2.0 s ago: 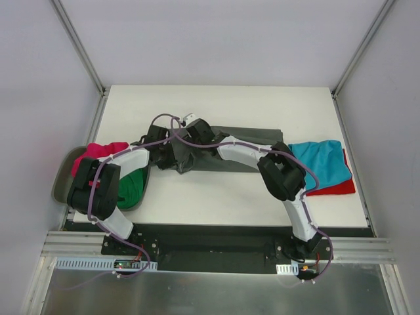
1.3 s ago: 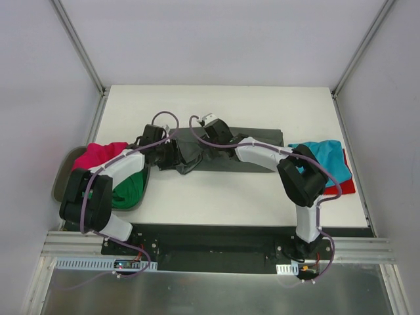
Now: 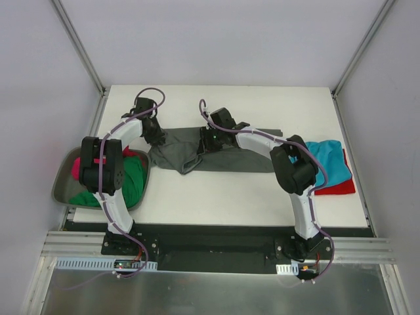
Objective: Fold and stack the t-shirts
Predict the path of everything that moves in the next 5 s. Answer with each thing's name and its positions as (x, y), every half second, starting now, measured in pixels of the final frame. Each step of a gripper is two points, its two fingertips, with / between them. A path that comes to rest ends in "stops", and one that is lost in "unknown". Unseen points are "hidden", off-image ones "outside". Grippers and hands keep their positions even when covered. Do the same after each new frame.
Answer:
robot's left gripper: (161, 142)/(164, 141) (161, 136)/(162, 136) (159, 130)/(160, 130) (152, 136)/(170, 127) (180, 143)/(199, 138) (182, 126)/(198, 117) (208, 109)/(221, 99) (222, 100)/(230, 89) (221, 95)/(234, 87) (199, 113)/(216, 112) (166, 177)/(185, 170)
robot's right gripper: (198, 153)/(202, 153) (204, 156)/(204, 156) (201, 153)/(202, 153) (206, 155)/(223, 152) (242, 136)/(259, 138) (245, 154)/(262, 157) (211, 197)/(228, 196) (224, 174)/(242, 170) (231, 185)/(249, 179) (237, 185)/(256, 179) (215, 128)/(237, 125)

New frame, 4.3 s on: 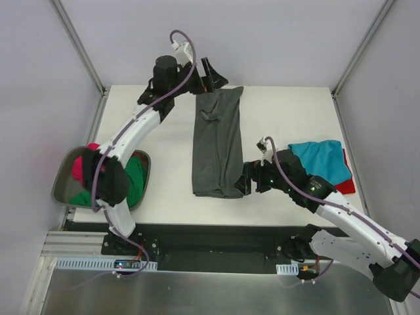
robot's left gripper: (211, 83)/(227, 80) (175, 178)/(193, 173) (158, 177)/(177, 169) (158, 181)/(177, 172) (158, 181)/(177, 172) (159, 182)/(178, 173) (161, 182)/(180, 174) (164, 183)/(183, 176) (181, 190)/(196, 184) (193, 187)/(200, 184) (196, 190)/(201, 188)
robot's right gripper: (235, 185)/(252, 179) (229, 153)/(250, 150) (212, 108)/(231, 104) (214, 107)/(228, 105) (218, 104)/(225, 104) (221, 111)/(222, 111) (222, 118)/(225, 117) (219, 124)/(238, 120) (241, 170)/(260, 170) (240, 191)/(253, 195) (237, 191)/(245, 194)

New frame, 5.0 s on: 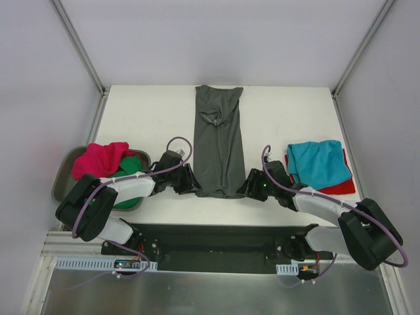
dark gray t-shirt: (219, 143) (219, 144) (219, 147) (214, 164) (214, 157) (214, 150) (214, 144) stops
robot's left gripper: (196, 190)/(201, 188) (196, 192)/(203, 190) (199, 198)/(200, 198) (193, 217)/(194, 217) (194, 192)/(195, 192) (192, 165)/(192, 165) (193, 151)/(194, 151) (194, 150)/(197, 149) (180, 157)/(199, 150) (174, 185)/(190, 178) (183, 182)/(192, 178)
robot's right gripper: (237, 192)/(245, 194) (241, 195)/(243, 195) (241, 197)/(241, 197) (237, 218)/(237, 218) (237, 187)/(237, 187) (235, 164)/(235, 164) (232, 149)/(232, 149) (230, 147)/(232, 148) (223, 151)/(241, 154) (235, 176)/(252, 178) (234, 181)/(249, 186)

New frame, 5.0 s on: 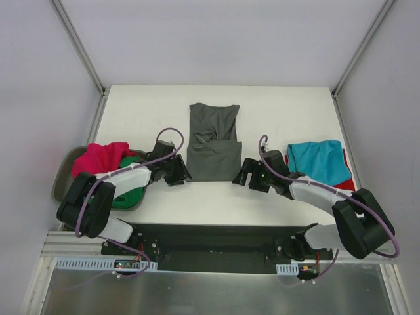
dark gray t-shirt: (214, 143) (214, 143) (214, 143) (214, 142) (215, 145) (220, 165) (224, 177) (224, 169) (225, 162) (228, 156) (226, 152)
robot's left gripper: (185, 181)/(191, 178) (190, 180)/(191, 180) (191, 179)/(192, 179) (191, 178)/(191, 178) (191, 177)/(191, 177) (190, 194)/(190, 194) (189, 202)/(189, 202) (192, 167)/(192, 167) (196, 139)/(196, 139) (204, 128)/(205, 128) (194, 129)/(211, 124)
robot's right gripper: (233, 181)/(249, 186) (233, 180)/(246, 185) (235, 179)/(240, 182) (234, 175)/(238, 177) (237, 175)/(237, 175) (235, 204)/(235, 204) (238, 215)/(238, 215) (249, 183)/(249, 183) (255, 160)/(255, 160) (259, 147)/(259, 147) (254, 132)/(264, 142)

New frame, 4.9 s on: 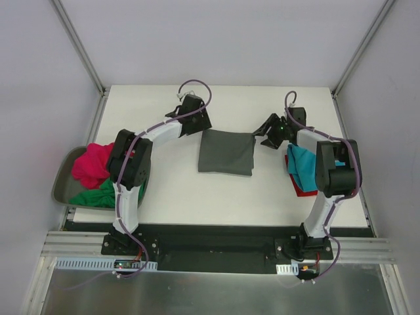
dark gray t-shirt: (226, 152) (226, 152) (226, 169) (222, 186) (220, 190) (220, 190) (221, 189) (229, 189) (260, 179) (289, 164) (300, 158)
robot's left gripper: (197, 129)/(210, 125) (203, 130)/(221, 123) (211, 148)/(227, 140) (198, 180)/(216, 175) (174, 168)/(193, 166) (165, 179)/(185, 176) (165, 179)/(184, 176) (152, 179)/(172, 173) (150, 182)/(170, 175) stops
robot's right gripper: (253, 134)/(261, 142) (240, 126)/(252, 135) (231, 145)/(243, 155) (234, 172)/(249, 177) (251, 169)/(269, 170) (239, 178)/(258, 176) (235, 187)/(250, 184) (239, 185)/(239, 185) (278, 171)/(278, 171) (303, 150)/(304, 150) (310, 141)/(310, 140)

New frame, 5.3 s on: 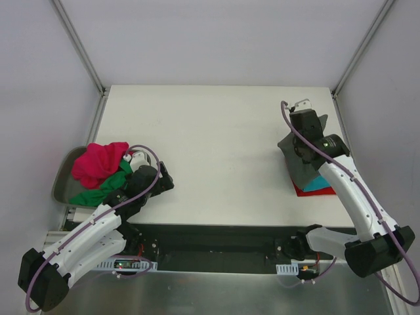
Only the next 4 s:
dark gray t-shirt: (306, 154) (314, 159) (315, 162) stops
robot's left gripper: (149, 185)/(171, 178) (149, 185)/(171, 178) (149, 184)/(170, 177) (148, 184)/(169, 177) (150, 185)/(171, 177) (151, 186)/(172, 178) (153, 181)/(174, 173) (153, 178)/(174, 170) (144, 182)/(166, 173)
robot's right gripper: (318, 143)/(318, 142) (332, 148)/(332, 148) (331, 151)/(337, 151) (330, 141)/(355, 148) (307, 138)/(325, 149) (314, 130)/(330, 141) (318, 127)/(332, 139) (327, 109)/(343, 121) (271, 172)/(288, 177)

